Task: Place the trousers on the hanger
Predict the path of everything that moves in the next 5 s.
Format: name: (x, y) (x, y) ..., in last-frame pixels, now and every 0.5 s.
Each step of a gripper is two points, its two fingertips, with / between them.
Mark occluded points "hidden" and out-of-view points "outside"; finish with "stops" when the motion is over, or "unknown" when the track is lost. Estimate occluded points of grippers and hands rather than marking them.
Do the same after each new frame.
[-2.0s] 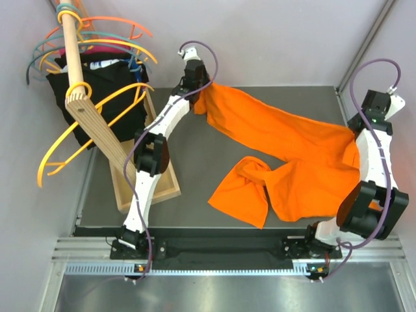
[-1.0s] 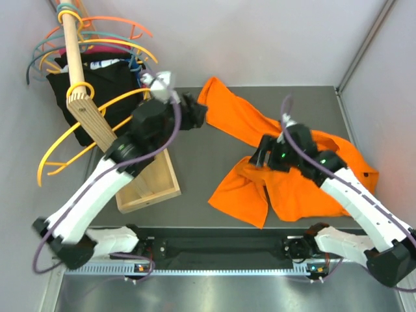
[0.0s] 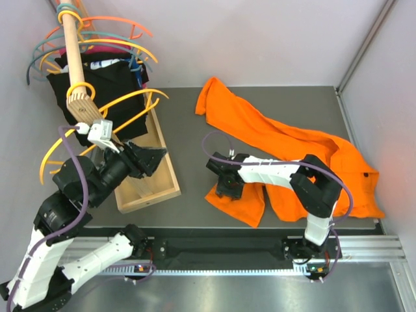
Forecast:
orange trousers: (294, 164) (292, 161) (287, 157) (282, 160) (281, 161) (281, 161) (281, 161) (278, 162) (275, 164) stops
wooden clothes rack: (110, 123) (110, 123) (111, 123) (119, 120) stops
empty yellow hanger: (97, 123) (97, 123) (96, 121) (109, 111) stops
robot's left gripper: (155, 148)/(167, 149) (151, 145)/(164, 144) (153, 138)/(166, 137) (163, 131)/(178, 131) (176, 130)/(192, 131) (153, 138)/(169, 145) (158, 129)/(172, 136) (159, 122)/(173, 128) (152, 114)/(167, 120) (175, 110)/(190, 113) (193, 95)/(208, 102)
robot's right gripper: (222, 197)/(231, 199) (188, 159)/(188, 159) (147, 128)/(147, 128) (145, 147)/(155, 156) (199, 120)/(212, 127) (191, 157)/(205, 156) (189, 177)/(196, 172) (193, 172)/(193, 172) (191, 146)/(191, 146) (224, 137)/(227, 139) (235, 122)/(248, 128)

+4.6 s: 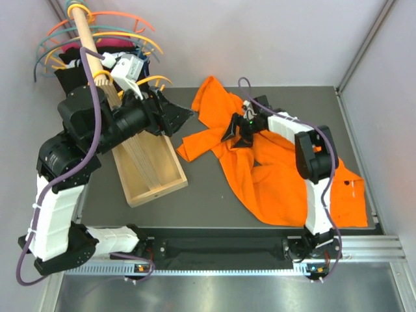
orange trousers: (277, 166) (277, 166) (277, 166) (278, 166) (279, 165) (280, 164) (281, 164) (281, 164) (282, 165) (289, 169) (292, 170)
robot's left gripper: (178, 106)/(193, 111) (214, 85)/(226, 93) (270, 115)/(286, 127) (227, 120)/(240, 122) (228, 115)/(237, 114) (225, 117)/(232, 115) (220, 116)/(226, 115) (216, 98)/(224, 95) (217, 100)/(225, 97) (210, 100)/(218, 97) (206, 101)/(221, 96)
robot's right gripper: (222, 141)/(233, 147) (239, 120)/(252, 126) (260, 121)/(276, 129) (279, 126)/(299, 135) (287, 142)/(307, 152) (308, 136)/(327, 146) (317, 109)/(339, 117) (271, 120)/(291, 125) (289, 144)/(308, 154) (299, 134)/(320, 144) (262, 116)/(281, 123)

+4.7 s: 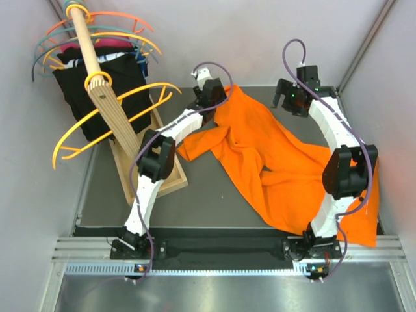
empty yellow hanger: (109, 114) (107, 114) (105, 114) (101, 113) (102, 113) (99, 113) (99, 112) (102, 111) stops
robot's left gripper: (209, 98)/(221, 93) (204, 101)/(217, 97) (202, 106)/(208, 104) (210, 99)/(210, 99) (198, 75)/(198, 75) (195, 74)/(195, 74) (170, 87)/(185, 84) (200, 79)/(218, 79) (204, 78)/(222, 77) (211, 87)/(227, 87) (210, 98)/(220, 97)
robot's right gripper: (273, 107)/(293, 114) (260, 121)/(278, 128) (258, 125)/(276, 132) (259, 126)/(277, 133) (258, 129)/(276, 136) (255, 133)/(273, 139) (265, 135)/(285, 143) (270, 141)/(289, 150) (276, 146)/(292, 153) (303, 118)/(318, 127) (287, 115)/(306, 123)

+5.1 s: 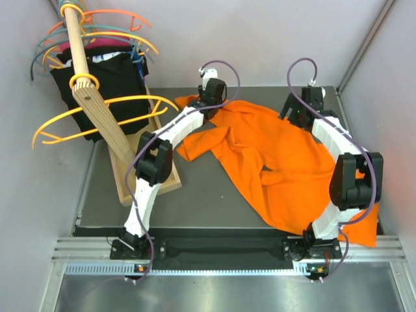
orange trousers: (290, 168) (290, 168) (290, 167) (289, 167) (289, 167) (289, 167) (290, 170) (294, 176) stops
robot's left gripper: (208, 102)/(215, 101) (204, 116)/(206, 115) (194, 110)/(194, 110) (180, 86)/(180, 86) (201, 84)/(201, 84) (196, 77)/(196, 77) (196, 82)/(196, 82) (193, 94)/(193, 94) (187, 116)/(188, 115) (175, 138)/(179, 135) (175, 143)/(183, 138)
robot's right gripper: (281, 117)/(299, 125) (264, 132)/(281, 139) (263, 137)/(280, 145) (261, 140)/(279, 147) (250, 131)/(267, 137) (231, 122)/(243, 125) (228, 133)/(242, 134) (218, 169)/(233, 168) (263, 130)/(280, 139) (264, 136)/(280, 146) (263, 140)/(279, 150)

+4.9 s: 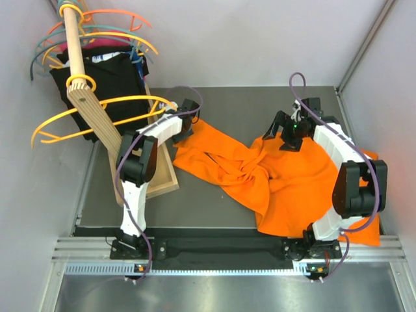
robot's left gripper: (175, 142)/(184, 137) (177, 147)/(185, 143) (177, 146)/(181, 144) (183, 137)/(183, 137) (195, 125)/(195, 125) (187, 110)/(187, 110) (187, 111)/(187, 111) (185, 110)/(185, 110) (184, 109)/(184, 109) (182, 100)/(182, 100) (170, 96)/(170, 96)
robot's right gripper: (263, 139)/(279, 148) (262, 142)/(278, 152) (262, 145)/(279, 154) (263, 144)/(279, 154) (256, 136)/(272, 144) (214, 120)/(223, 121) (194, 120)/(200, 120) (189, 122)/(195, 122) (191, 107)/(191, 107) (192, 95)/(193, 95) (207, 81)/(221, 86)

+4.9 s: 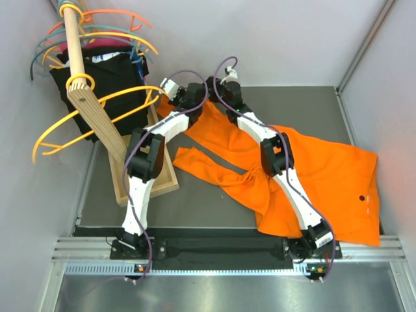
empty yellow hanger: (96, 114) (96, 115) (96, 115) (95, 114) (95, 114) (94, 115) (93, 115) (92, 117) (90, 117) stops
robot's left gripper: (175, 96)/(175, 96) (165, 97)/(165, 97) (163, 84)/(176, 69) (182, 102)/(182, 102) (183, 112)/(183, 112) (190, 112)/(190, 112) (191, 90)/(191, 90) (198, 99)/(198, 99) (199, 108)/(199, 108) (203, 118)/(203, 118) (197, 118)/(197, 118)
robot's right gripper: (196, 87)/(209, 91) (257, 71)/(273, 79) (248, 112)/(264, 120) (247, 117)/(262, 125) (250, 127)/(266, 134) (252, 131)/(269, 139) (254, 134)/(271, 141) (262, 125)/(280, 132) (244, 131)/(246, 131) (237, 119)/(238, 120) (254, 102)/(257, 104)

